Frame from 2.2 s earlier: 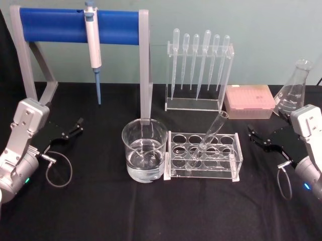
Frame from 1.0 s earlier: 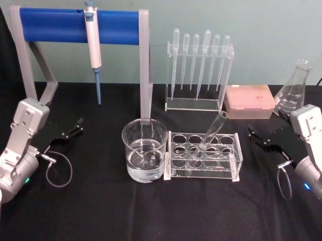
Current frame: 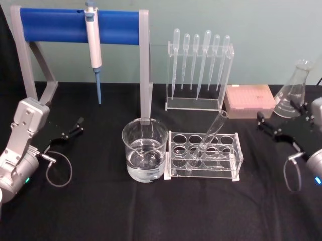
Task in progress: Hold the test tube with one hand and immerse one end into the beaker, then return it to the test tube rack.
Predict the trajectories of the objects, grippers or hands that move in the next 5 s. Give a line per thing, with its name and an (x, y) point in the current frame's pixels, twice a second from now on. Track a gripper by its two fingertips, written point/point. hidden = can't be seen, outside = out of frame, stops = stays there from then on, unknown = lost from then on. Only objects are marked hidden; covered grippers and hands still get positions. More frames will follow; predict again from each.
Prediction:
glass test tube: (206, 141) (206, 141) (206, 141) (206, 141) (206, 141) (206, 141) (206, 141) (206, 141) (206, 140) (204, 135) (208, 112)
robot's right gripper: (259, 117)/(290, 104) (264, 123)/(293, 109) (252, 159)/(272, 136) (224, 159)/(243, 138) (209, 146)/(230, 128) (201, 137)/(224, 120) (203, 136)/(222, 121) (208, 132)/(217, 125) (211, 131)/(216, 127) (207, 124)/(212, 119) (208, 98)/(213, 92)

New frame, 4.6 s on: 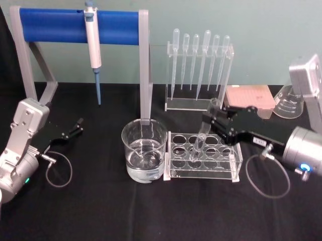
glass test tube: (204, 130) (209, 105) (212, 100) stops
robot's right gripper: (206, 118)/(211, 113) (209, 91)/(215, 86) (211, 86)/(217, 81) stops

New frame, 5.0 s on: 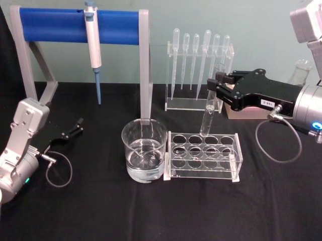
glass test tube: (212, 100) (212, 100) (212, 100) (212, 100) (212, 100) (212, 100) (212, 100) (212, 100) (192, 98) (167, 95) (145, 95)
robot's right gripper: (211, 86)/(217, 80) (211, 86)/(217, 80) (211, 86)/(217, 80) (211, 86)/(217, 80) (211, 86)/(217, 80) (211, 86)/(217, 80) (211, 86)/(217, 80) (211, 86)/(217, 80) (208, 80)/(213, 75) (167, 70)/(173, 64) (141, 81)/(146, 75)

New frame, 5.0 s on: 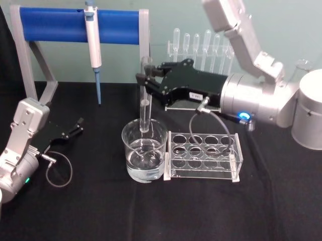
glass test tube: (145, 95) (146, 119) (145, 134) (147, 137) stops
robot's right gripper: (141, 81)/(146, 75) (141, 108)/(147, 102) (142, 122)/(147, 116) (144, 128)/(149, 122) stops

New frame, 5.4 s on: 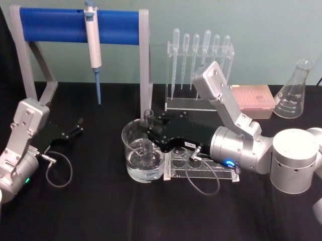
glass test tube: (148, 138) (148, 138) (148, 138) (148, 138) (148, 138) (148, 138) (148, 138) (150, 122) (153, 105) (186, 100) (208, 118)
robot's right gripper: (144, 129)/(149, 123) (144, 129)/(149, 123) (144, 129)/(149, 123) (144, 129)/(149, 123) (144, 129)/(149, 123) (144, 129)/(149, 123) (144, 129)/(149, 123) (144, 125)/(149, 119) (149, 95)/(155, 89) (186, 85)/(192, 78) (213, 108)/(218, 102)

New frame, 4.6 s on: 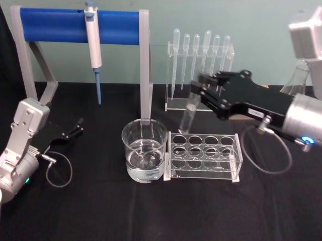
glass test tube: (194, 100) (211, 123) (208, 126) (207, 130) (203, 137) (201, 142) (202, 144) (202, 146) stops
robot's right gripper: (194, 88)/(200, 82) (212, 112)/(217, 105) (209, 115)/(214, 109) (208, 120)/(213, 114) (203, 127)/(208, 121) (200, 133)/(205, 127) (197, 136)/(207, 124) (200, 118)/(223, 98) (241, 93)/(273, 84) (245, 111)/(279, 103) (246, 110)/(279, 103)

